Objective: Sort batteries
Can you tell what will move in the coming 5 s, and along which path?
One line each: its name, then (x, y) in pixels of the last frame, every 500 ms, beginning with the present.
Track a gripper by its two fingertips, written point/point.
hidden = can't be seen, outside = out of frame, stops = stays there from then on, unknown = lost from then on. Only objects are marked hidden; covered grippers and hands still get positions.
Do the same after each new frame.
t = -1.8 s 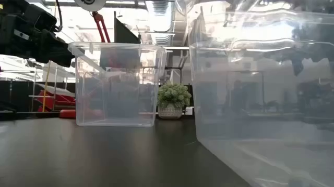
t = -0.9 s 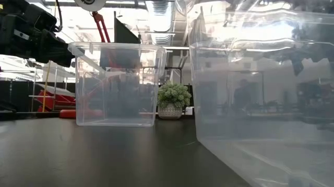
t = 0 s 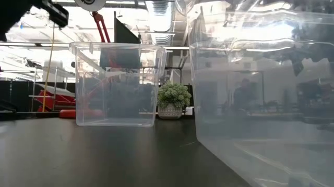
slim silver battery: hidden hidden hidden hidden hidden hidden hidden hidden hidden (17, 133) (49, 133)
robot's left gripper: outside outside outside (26, 54)/(14, 45) outside outside outside outside outside outside outside
robot's right gripper: (277, 38)/(260, 57) (274, 30)/(258, 46) outside/(265, 5) outside outside outside stops

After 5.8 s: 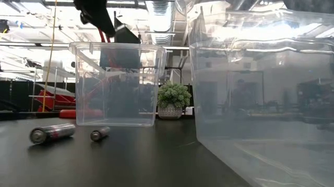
large silver and black battery: (52, 133) (86, 135) (121, 135) (155, 136) (180, 136) (189, 137) stops
slim silver battery: (100, 134) (125, 134) (147, 136) (168, 134) (192, 134) (202, 133) stops
silver and black battery: (117, 30) hidden (125, 118) (131, 119) hidden (144, 120) stops
robot's left gripper: (115, 36)/(115, 35) (117, 48)/(119, 44) outside (145, 90)/(128, 91) (158, 118)/(145, 128) (51, 91)/(25, 92) outside outside outside outside outside

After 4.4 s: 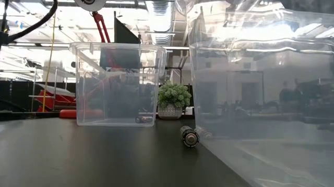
slim silver battery: (202, 133) (202, 133) (213, 132) (236, 133) (261, 133) (284, 133) (300, 133) (311, 132) (321, 132) stops

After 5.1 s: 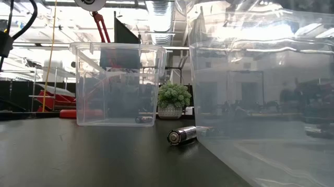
robot's left gripper: outside outside outside outside outside outside outside outside outside outside (48, 36)/(46, 35)

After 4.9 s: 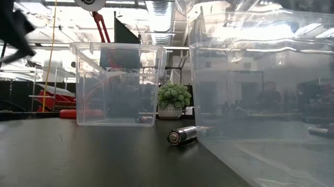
small clear plastic bin: (117, 84) (117, 84) (117, 84) (117, 84) (117, 69) (122, 58) (138, 72) stops
silver and black battery: (16, 56) (89, 17) hidden (101, 119) (88, 123) (77, 126) (96, 125) (122, 125) (146, 126) (160, 125) (175, 125)
robot's left gripper: (34, 51)/(33, 50) (102, 11)/(101, 10) (115, 40)/(116, 38) (106, 44)/(107, 39) outside (61, 35)/(55, 28) (67, 12)/(61, 2) outside outside outside outside

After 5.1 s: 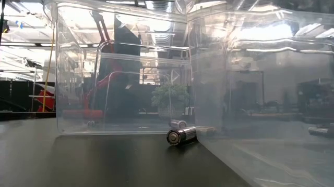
small clear plastic bin: (138, 72) (138, 72) (138, 72) (138, 72) (138, 72) (138, 72) (151, 72) (166, 72) (175, 74) stops
silver and black battery: (177, 125) (178, 124) (178, 124) (178, 124) (178, 124) (178, 124) (182, 124) (187, 123) (192, 123) (193, 123) (197, 123)
small silver battery: hidden hidden hidden hidden hidden hidden hidden hidden (28, 124) (50, 123) (73, 122)
robot's left gripper: outside outside outside outside outside outside (17, 8)/(11, 4) (110, 30)/(109, 28) (130, 28)/(130, 24) (98, 48)/(93, 46) (88, 96)/(82, 100)

